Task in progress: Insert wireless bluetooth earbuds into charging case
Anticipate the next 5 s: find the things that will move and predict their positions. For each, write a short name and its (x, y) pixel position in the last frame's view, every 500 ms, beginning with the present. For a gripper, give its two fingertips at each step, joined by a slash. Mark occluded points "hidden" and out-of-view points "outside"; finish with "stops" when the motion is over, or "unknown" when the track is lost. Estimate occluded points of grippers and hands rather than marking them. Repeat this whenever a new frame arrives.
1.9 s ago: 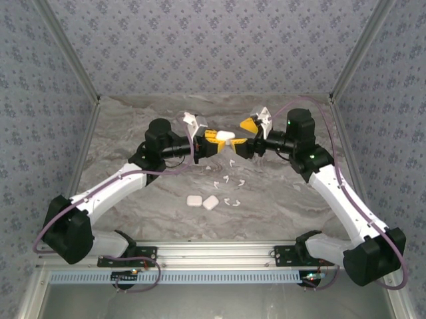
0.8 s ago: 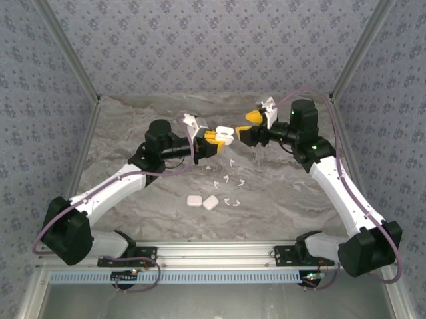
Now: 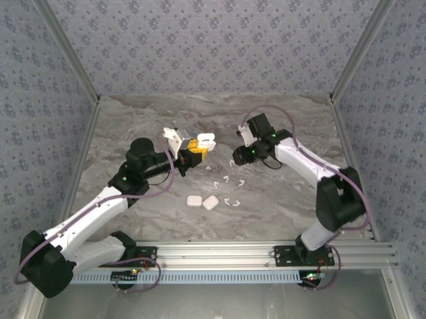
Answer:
white charging case: (206, 142) (204, 143) (206, 143) (206, 144) (206, 145) (207, 146) (208, 146) (212, 146) (221, 147) (227, 147) (227, 146)
white earbud: (232, 163) (232, 163) (232, 163) (231, 163) (232, 164) (233, 164) (235, 162) (238, 153) (237, 145) (231, 145) (229, 145)
robot's left gripper: (204, 144)/(206, 147) (202, 145)/(205, 148) (203, 145)/(206, 149) (204, 146)/(206, 149) (204, 147)/(207, 150) (205, 148)/(208, 151) (206, 147)/(208, 150) (209, 149)/(212, 152) (222, 149)/(224, 152) (227, 148)/(229, 151) (227, 148)/(229, 151)
robot's right gripper: (236, 159)/(246, 156) (227, 158)/(235, 155) (225, 162)/(232, 158) (228, 162)/(232, 160) (230, 164)/(234, 162) (231, 165)/(236, 163) (233, 164)/(235, 163) (242, 148)/(244, 147) (238, 142)/(240, 140) (231, 143)/(233, 141) (228, 142)/(230, 140)

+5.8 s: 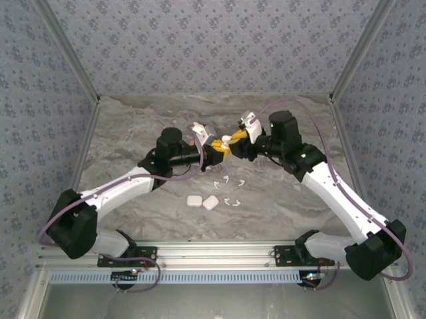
white charging case: (228, 145) (224, 142) (212, 142) (209, 143) (209, 144) (209, 144) (211, 146) (217, 150) (224, 152) stops
white earbud: (227, 145) (226, 143) (215, 143) (212, 144) (212, 145) (212, 145) (214, 147) (220, 151) (227, 153) stops
white earbud: (242, 183) (242, 183) (242, 183) (242, 183) (242, 183) (242, 183) hidden hidden (234, 148) (232, 148) (228, 149)
robot's left gripper: (228, 146)/(230, 149) (225, 143)/(227, 146) (209, 143)/(212, 146) (207, 144)/(210, 148) (207, 145)/(210, 148) (207, 146)/(210, 149) (207, 146)/(210, 149) (215, 152)/(217, 154) (223, 152)/(225, 155) stops
robot's right gripper: (227, 144)/(233, 137) (241, 132)/(250, 125) (246, 167)/(257, 165) (240, 181)/(250, 180) (237, 181)/(245, 180) (239, 181)/(243, 180) (240, 171)/(244, 170) (248, 149)/(251, 147) (240, 145)/(243, 142) (233, 146)/(236, 142) (231, 147)/(233, 144)

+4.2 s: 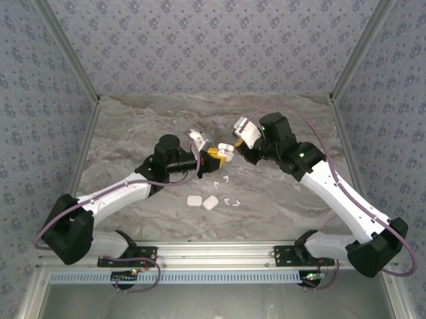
white charging case: (226, 152) (226, 152) (226, 152) (226, 153) (227, 152) (228, 152) (228, 147) (229, 146) (229, 148) (217, 145) (194, 147)
white earbud: (234, 148) (230, 148) (227, 150) (226, 151) (224, 151) (226, 151) (225, 147) (226, 147) hidden hidden hidden
robot's left gripper: (224, 153)/(226, 156) (225, 153)/(226, 156) (225, 153)/(226, 156) (225, 154)/(227, 157) (226, 154)/(228, 157) (227, 153)/(229, 156) (228, 148)/(230, 151) (230, 148)/(232, 151) (230, 148)/(232, 152) (214, 141)/(216, 144) (189, 149)/(191, 149)
robot's right gripper: (236, 145)/(239, 141) (232, 147)/(234, 143) (230, 149)/(232, 145) (229, 150)/(232, 146) (227, 152)/(231, 146) (232, 142)/(240, 132) (227, 148)/(239, 137) (222, 153)/(232, 143) (225, 155)/(235, 143) (244, 140)/(260, 132) (254, 138)/(271, 136)

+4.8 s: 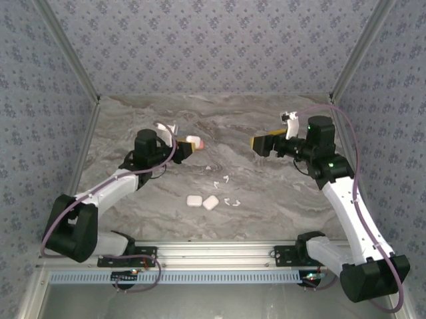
white charging case: (193, 142) (195, 154) (197, 160) stops
white charging case: (194, 201) (194, 201) (194, 201) (194, 201) (194, 201) (194, 201) (194, 200) (195, 191) (202, 172) (209, 158) (211, 152)
robot's left gripper: (192, 142)/(194, 143) (192, 160)/(194, 160) (196, 159)/(200, 158) (186, 157)/(197, 155) (151, 138)/(170, 135) (122, 145)/(144, 138) (122, 148)/(144, 140) (123, 148)/(144, 141) (134, 148)/(153, 142) (178, 155)/(189, 152) (202, 150)/(209, 150)
robot's right gripper: (251, 140)/(268, 134) (255, 137)/(272, 137) (256, 137)/(272, 138) (247, 152)/(266, 147) (215, 192)/(225, 169) (197, 206)/(199, 182) (195, 208)/(195, 190) (197, 199)/(198, 188) (202, 179)/(204, 168) (210, 163)/(214, 153) (210, 159)/(214, 148)

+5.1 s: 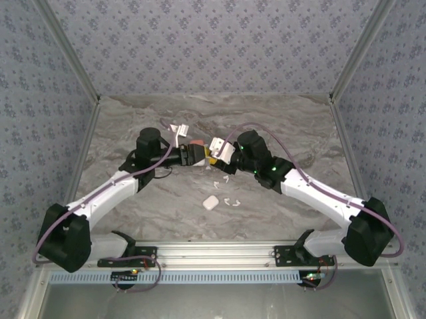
white charging case: (211, 151) (211, 149) (212, 147) (214, 142) (216, 143) (216, 143) (216, 143) (211, 145) (203, 150) (195, 154) (195, 155)
robot's left gripper: (205, 150)/(211, 150) (208, 150)/(211, 149) (208, 145)/(210, 145) (210, 139)/(212, 142) (212, 140)/(214, 143) (212, 140)/(213, 143) (212, 142)/(214, 145) (206, 144)/(208, 147) (194, 152)/(196, 155) (191, 154)/(194, 157) (191, 156)/(194, 158)
robot's right gripper: (210, 159)/(215, 148) (210, 158)/(215, 147) (217, 162)/(229, 139) (225, 151)/(238, 134) (224, 144)/(235, 129) (224, 137)/(235, 124) (226, 133)/(238, 121) (234, 134)/(247, 127) (227, 168)/(239, 165) (222, 174)/(232, 171) (220, 178)/(228, 175)

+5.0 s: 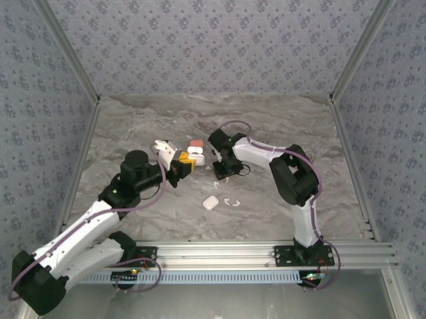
white charging case: (195, 155) (195, 155) (197, 153) (210, 150) (220, 148) (221, 148) (221, 150) (221, 149) (222, 148) (204, 140) (171, 130)
white earbud: (226, 179) (226, 179) (231, 161) (237, 139) (230, 141) (227, 145) (226, 148) (226, 147) (225, 147) (208, 139) (174, 128)
robot's left gripper: (191, 156)/(194, 158) (191, 156)/(194, 158) (192, 154)/(195, 157) (207, 151)/(209, 153) (217, 148)/(219, 151) (217, 148)/(219, 151) (218, 149)/(220, 152) (218, 148)/(220, 151) (218, 147)/(220, 150) (203, 142)/(205, 144) (165, 131)/(168, 133)
robot's right gripper: (220, 178)/(228, 175) (223, 179)/(227, 177) (228, 163)/(231, 162) (237, 133)/(240, 131) (229, 137)/(232, 135) (227, 143)/(230, 140) (226, 147)/(229, 144) (226, 149)/(231, 143) (228, 140)/(236, 134) (242, 142)/(253, 140) (224, 168)/(235, 164)

